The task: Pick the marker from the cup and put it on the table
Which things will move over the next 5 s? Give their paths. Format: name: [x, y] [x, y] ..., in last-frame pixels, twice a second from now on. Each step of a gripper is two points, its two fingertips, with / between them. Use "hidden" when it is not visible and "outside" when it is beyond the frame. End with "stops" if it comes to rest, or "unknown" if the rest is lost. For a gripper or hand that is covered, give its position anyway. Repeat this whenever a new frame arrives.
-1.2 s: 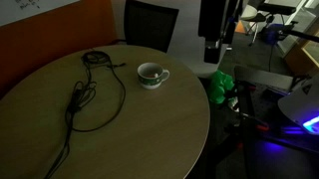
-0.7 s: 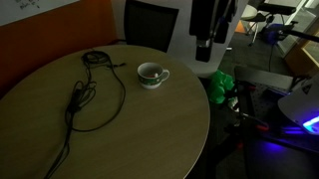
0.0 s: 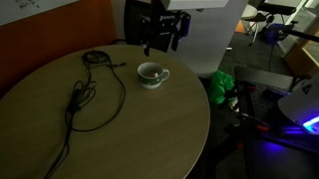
orange marker with white end: [151, 77] [151, 77] [151, 77] [151, 77] [151, 77] [151, 77] [151, 76] [152, 76] [151, 74] [146, 65] [152, 68]
gripper: [172, 49]/[147, 54] [168, 58]/[145, 60] [165, 65]/[144, 66] [164, 65]/[147, 66] [164, 69]/[149, 70] [161, 72]/[148, 72] [155, 73]/[148, 73] [158, 75]/[150, 76] [155, 76]/[152, 76] [149, 66]/[145, 66] [154, 72]/[149, 73]

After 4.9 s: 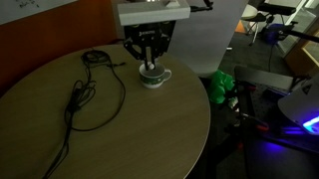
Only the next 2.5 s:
orange marker with white end: [150, 66] [166, 84] [183, 89] [187, 97] [189, 103] [193, 102]
gripper: [152, 68]/[147, 69] [169, 88]/[164, 90] [187, 89]/[183, 90] [192, 92]/[188, 94] [193, 94]/[184, 97] [188, 87]/[167, 92]

